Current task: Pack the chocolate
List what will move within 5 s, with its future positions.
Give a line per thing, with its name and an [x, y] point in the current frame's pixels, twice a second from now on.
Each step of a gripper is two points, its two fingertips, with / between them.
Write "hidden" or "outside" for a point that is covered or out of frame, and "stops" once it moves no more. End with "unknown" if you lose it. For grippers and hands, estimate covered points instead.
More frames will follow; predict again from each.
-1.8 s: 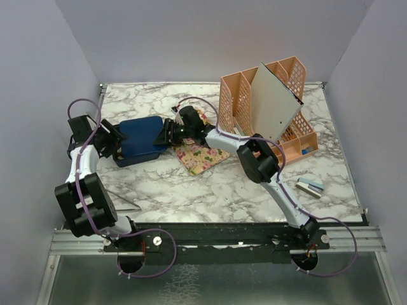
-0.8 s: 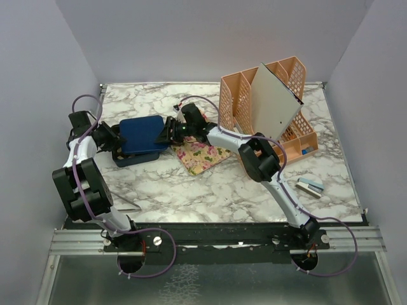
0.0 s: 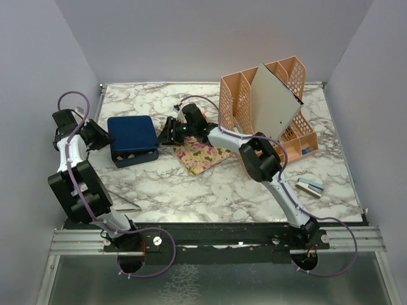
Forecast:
dark blue tin lid: [132, 133] [131, 136] [129, 138] [128, 139] [128, 140] stops
robot's left gripper: [110, 140]/[113, 138] [108, 142]/[111, 139] [107, 147]/[109, 144] [98, 153]/[107, 145] [101, 151]/[107, 146] [101, 155]/[107, 150] [104, 159]/[111, 152] [109, 157]/[113, 153] [110, 159]/[115, 155] [108, 161]/[115, 154] [107, 165]/[118, 154]
robot's right gripper: [156, 142]/[162, 144] [156, 141]/[159, 143] [151, 140]/[156, 141] [154, 145]/[158, 146] [153, 144]/[158, 145] [152, 145]/[158, 146] [149, 146]/[154, 147] [149, 148]/[153, 149] [150, 149]/[155, 150] [151, 151]/[157, 151] [148, 145]/[157, 144]

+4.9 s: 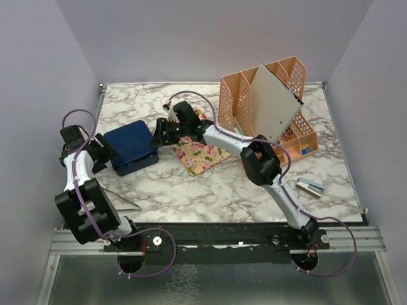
dark blue tin lid: [130, 142] [132, 139] [134, 136] [135, 133] stops
dark blue chocolate tin base: [133, 152] [135, 149] [136, 147] stops
robot's left gripper: [106, 165]/[118, 154] [112, 160]/[119, 152] [115, 150]/[122, 142] [109, 144]/[118, 136] [112, 141]/[120, 135] [112, 145]/[119, 140] [113, 139]/[116, 136] [113, 135]/[117, 133] [113, 136]/[119, 132] [111, 143]/[119, 138] [110, 139]/[117, 135]
robot's right gripper: [149, 147]/[158, 146] [149, 143]/[155, 142] [153, 137]/[158, 136] [153, 136]/[158, 136] [154, 136]/[158, 136] [154, 137]/[158, 137] [155, 136]/[158, 136] [156, 136]/[159, 136] [155, 137]/[159, 136] [155, 134]/[161, 134] [153, 132]/[159, 131]

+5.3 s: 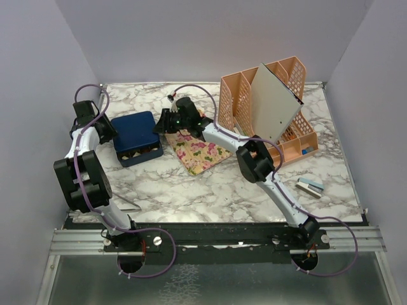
robot's left gripper: [111, 137]/[117, 134] [110, 137]/[117, 133] [112, 139]/[117, 136] [112, 137]/[116, 134] [112, 132]/[116, 129] [112, 134]/[116, 131] [113, 144]/[117, 141] [112, 147]/[117, 144] [111, 145]/[116, 142] stops

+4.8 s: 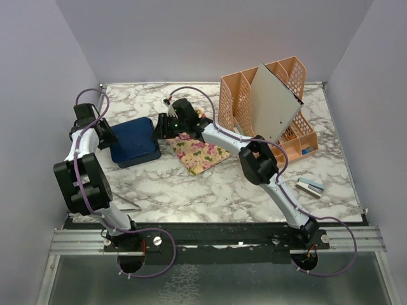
robot's left gripper: [111, 144]/[117, 140] [111, 143]/[120, 138] [107, 144]/[119, 137] [113, 141]/[121, 137] [110, 142]/[122, 134] [110, 143]/[117, 138] [115, 140]/[121, 135] [111, 137]/[119, 131] [110, 137]/[117, 132] [111, 133]/[119, 129] [121, 127]/[125, 125]

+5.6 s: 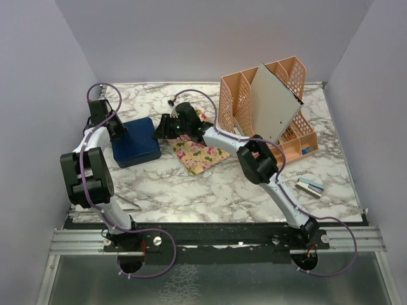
robot's left gripper: [123, 133]/[126, 131] [124, 131]/[127, 129] [125, 131]/[128, 129] [126, 131]/[129, 129] [127, 131]/[130, 129] [130, 132]/[133, 130] [131, 133]/[134, 131] [131, 116]/[133, 114] [116, 127]/[118, 126] [112, 115]/[114, 113] [117, 138]/[119, 137]
robot's right gripper: [154, 137]/[159, 137] [156, 139]/[156, 139] [150, 135]/[150, 135] [153, 146]/[153, 146] [158, 137]/[158, 137] [143, 138]/[143, 138] [156, 145]/[156, 145] [165, 144]/[165, 144] [178, 141]/[178, 141] [182, 137]/[182, 137] [183, 144]/[183, 144]

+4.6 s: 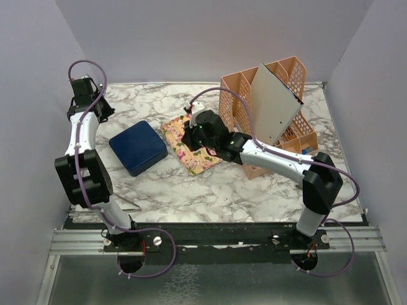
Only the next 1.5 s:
robot's left gripper: [109, 113]/[112, 112] [115, 137]/[117, 136] [124, 122]/[131, 119] [131, 112]/[150, 108]
robot's right gripper: [183, 140]/[183, 140] [183, 144]/[183, 144] [184, 148]/[189, 145] [195, 150]/[214, 143]

